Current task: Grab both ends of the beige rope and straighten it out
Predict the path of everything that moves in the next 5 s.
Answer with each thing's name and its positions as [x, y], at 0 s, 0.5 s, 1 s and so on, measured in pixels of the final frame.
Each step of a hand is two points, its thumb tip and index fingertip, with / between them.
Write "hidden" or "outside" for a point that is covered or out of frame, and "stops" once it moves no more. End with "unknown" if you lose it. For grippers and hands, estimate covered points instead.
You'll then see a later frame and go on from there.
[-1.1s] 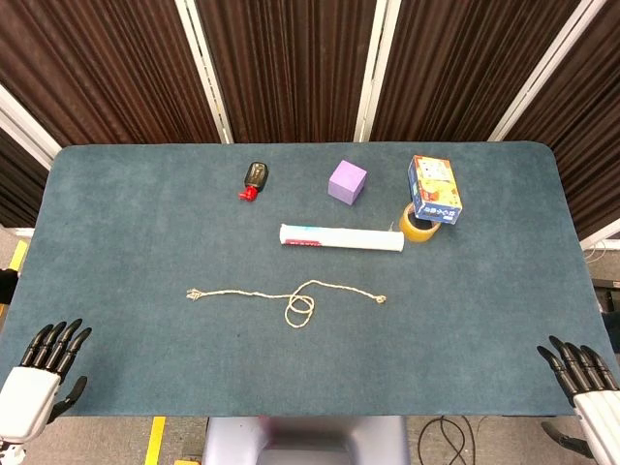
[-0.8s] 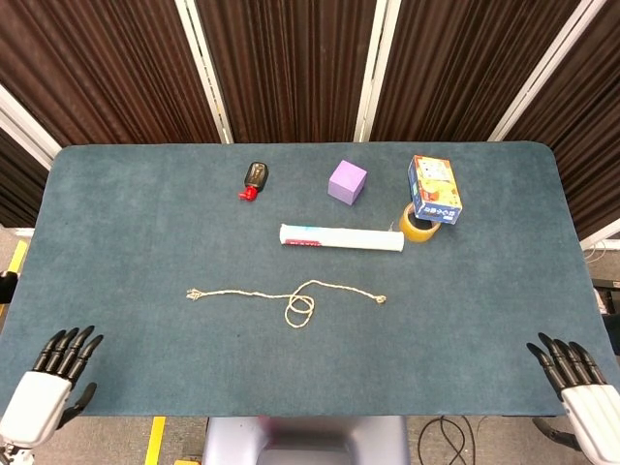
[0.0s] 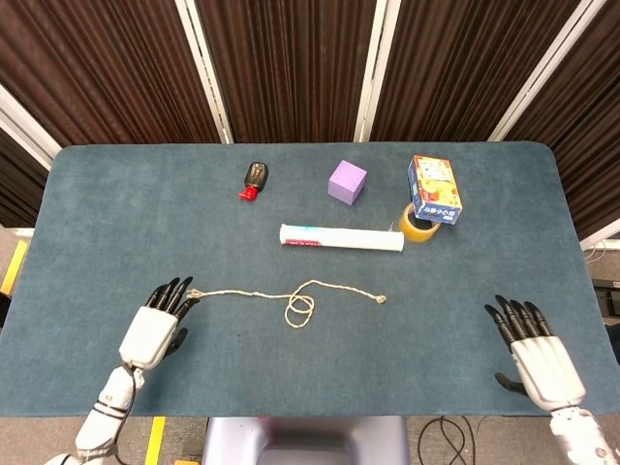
left robot hand: [185, 328]/[199, 298] [201, 308]/[206, 287] [200, 298]/[203, 285] [197, 295]/[201, 285] [194, 295]/[198, 285] [191, 296]/[196, 286] [190, 297]/[196, 288] [187, 296]/[192, 286] [184, 294]/[189, 284] [183, 293]/[188, 283] [180, 291]/[185, 281]
right robot hand: [496, 374]/[485, 305] [476, 362]/[462, 296] [478, 360]/[463, 295] [479, 360]/[465, 295] [474, 359]/[459, 295] [450, 347]/[437, 292] [404, 321]/[397, 289] [386, 306]/[380, 286] [381, 302]/[375, 286] stops

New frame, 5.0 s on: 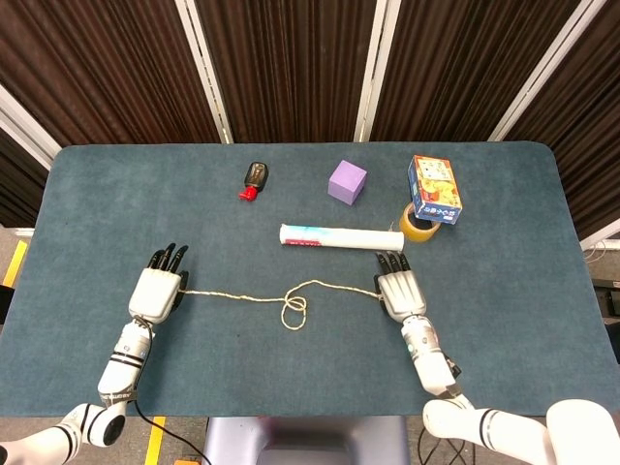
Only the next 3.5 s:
beige rope: [285, 297] [287, 294] [301, 301] [311, 300] [314, 306] [326, 313] stops
left robot hand: [180, 291]/[185, 281] [161, 289]/[166, 279] [133, 296]/[137, 287] [122, 300]/[125, 290] [129, 304]/[133, 294] [135, 304]/[141, 284] [131, 305]/[142, 264] [122, 306]/[127, 261]
right robot hand: [382, 299]/[377, 286] [418, 288]/[414, 274] [470, 294]/[467, 280] [500, 302]/[500, 289] [501, 311]/[501, 297] [503, 319]/[500, 299] [508, 323]/[501, 279] [515, 325]/[511, 272]

